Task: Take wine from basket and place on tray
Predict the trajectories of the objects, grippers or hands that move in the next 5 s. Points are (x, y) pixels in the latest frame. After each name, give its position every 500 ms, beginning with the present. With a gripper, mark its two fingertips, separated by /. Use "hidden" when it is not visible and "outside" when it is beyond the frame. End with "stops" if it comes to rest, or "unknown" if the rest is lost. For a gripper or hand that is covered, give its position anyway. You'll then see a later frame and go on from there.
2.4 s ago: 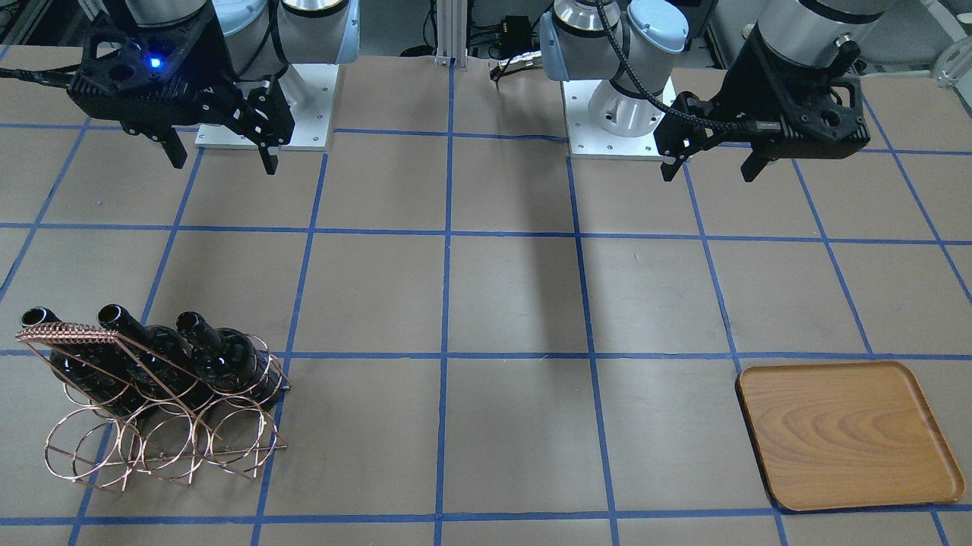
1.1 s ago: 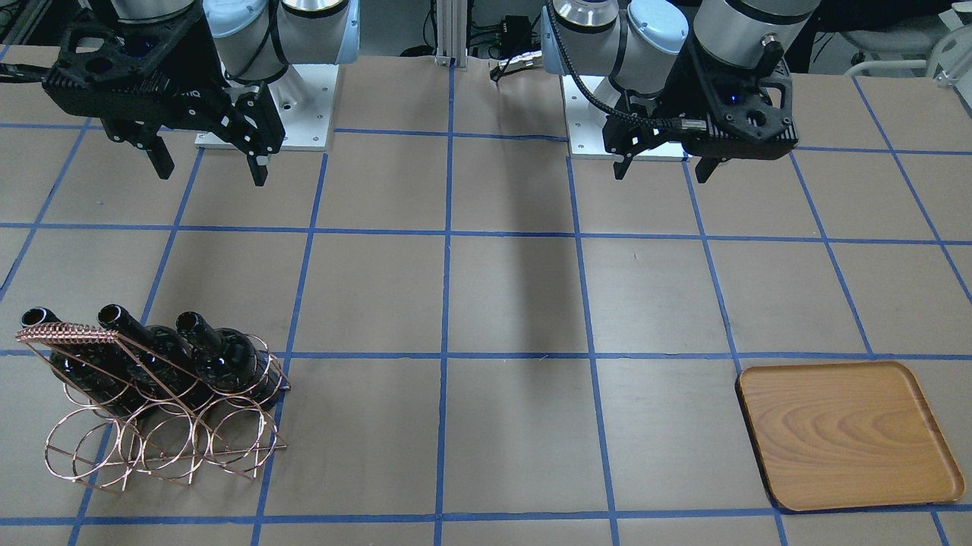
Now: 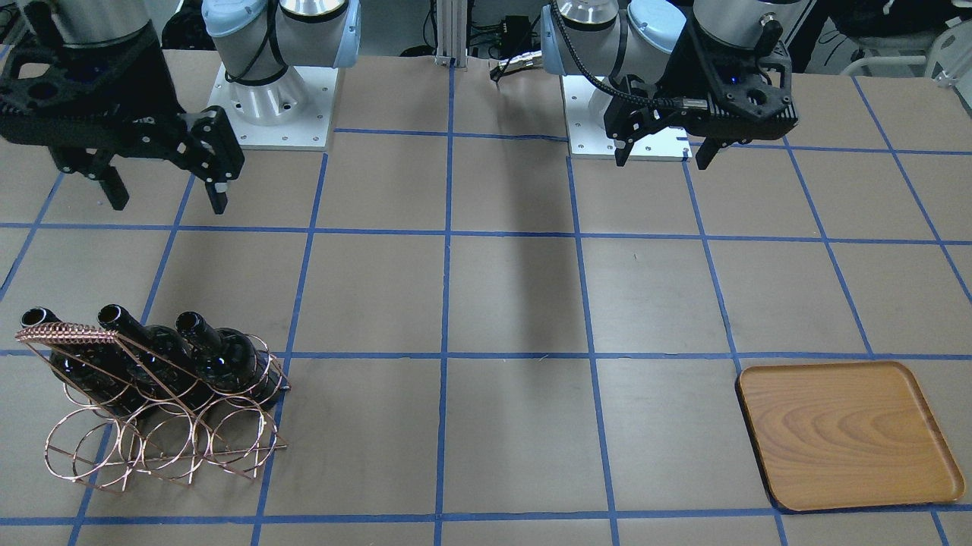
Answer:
robot's right gripper: (222, 210)/(131, 206) (158, 261)/(67, 260) (151, 284)/(66, 283) (169, 297)/(90, 297) (173, 310)/(101, 311) (167, 321)/(109, 321) (166, 332)/(116, 333) (163, 337)/(122, 336) (157, 338)/(120, 337) (153, 338)/(122, 337) (147, 338)/(120, 337)

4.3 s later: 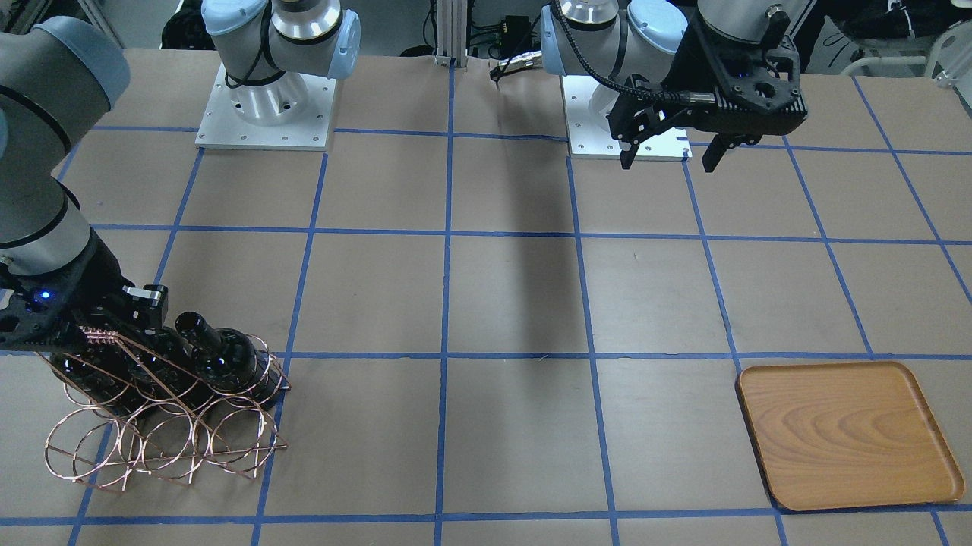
dark wine bottle: (158, 359) (156, 358) (154, 347) (150, 319) (146, 290) (195, 277) (254, 267) (317, 263) (387, 269) (457, 275) (509, 279)
robot's left gripper: (700, 165)/(625, 163) (699, 165)/(625, 163) (699, 165)/(625, 163) (700, 165)/(625, 163) (703, 164)/(629, 162) (706, 163)/(632, 162) (707, 163)/(632, 162) (718, 163)/(643, 162) (732, 161)/(658, 162) stops
robot's right gripper: (154, 337)/(121, 336) (151, 337)/(124, 336) (132, 334)/(104, 333) (116, 296)/(86, 296) (122, 248)/(92, 247) (147, 222)/(117, 223) (240, 214)/(212, 215) (367, 232)/(341, 233) (470, 249)/(446, 250) (510, 243)/(488, 244) (516, 242)/(493, 243)

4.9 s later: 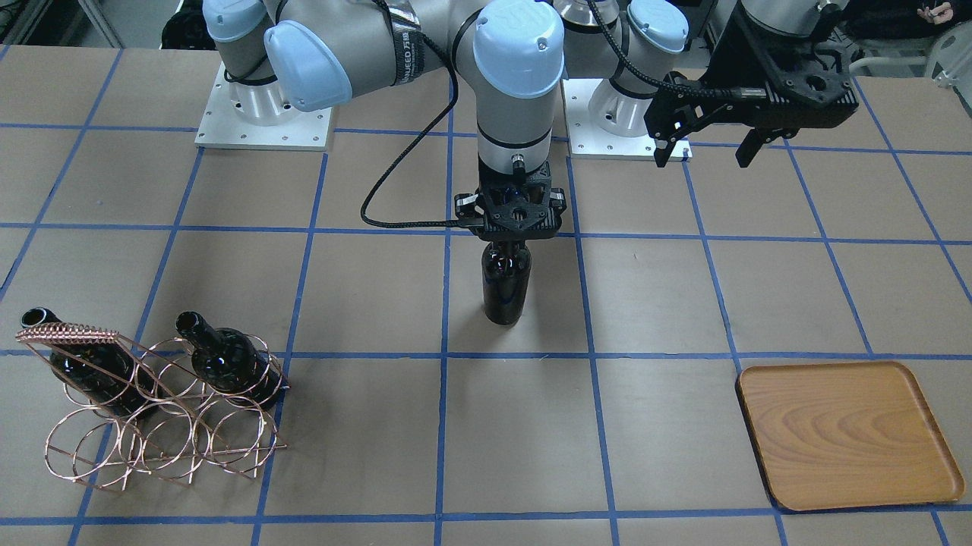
robot's left gripper: (733, 160)/(659, 161) (723, 157)/(649, 155) (702, 157)/(631, 153) (622, 169)/(554, 167) (559, 207)/(493, 209) (549, 230)/(485, 233) (549, 233)/(487, 236) (550, 238)/(491, 242) (546, 236)/(493, 241) (541, 242)/(496, 246) (525, 248)/(504, 250)
robot's right gripper: (515, 242)/(493, 243) (525, 231)/(478, 234) (456, 227)/(381, 227) (312, 254)/(230, 246) (270, 214)/(185, 217) (272, 197)/(189, 200) stops

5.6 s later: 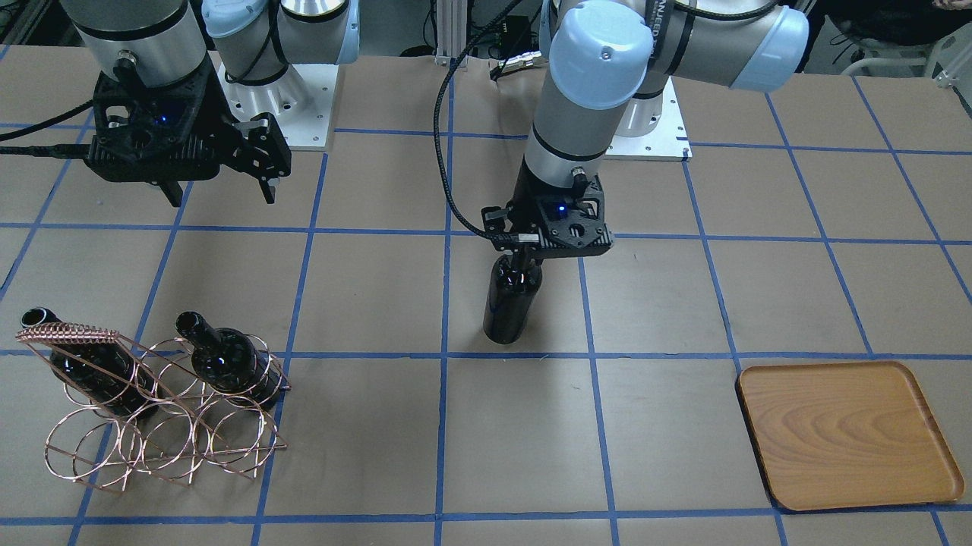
dark wine bottle: (512, 293) (612, 311) (705, 332) (785, 360) (834, 379) stops
robot's left gripper: (534, 256)/(512, 257) (621, 269)/(598, 271) (779, 294)/(757, 296) (869, 333)/(847, 335) (894, 355)/(874, 356) (894, 358)/(874, 360) (903, 359)/(869, 362) (907, 337)/(865, 340) (818, 301)/(769, 304) (700, 252)/(649, 254) (657, 190)/(603, 189)

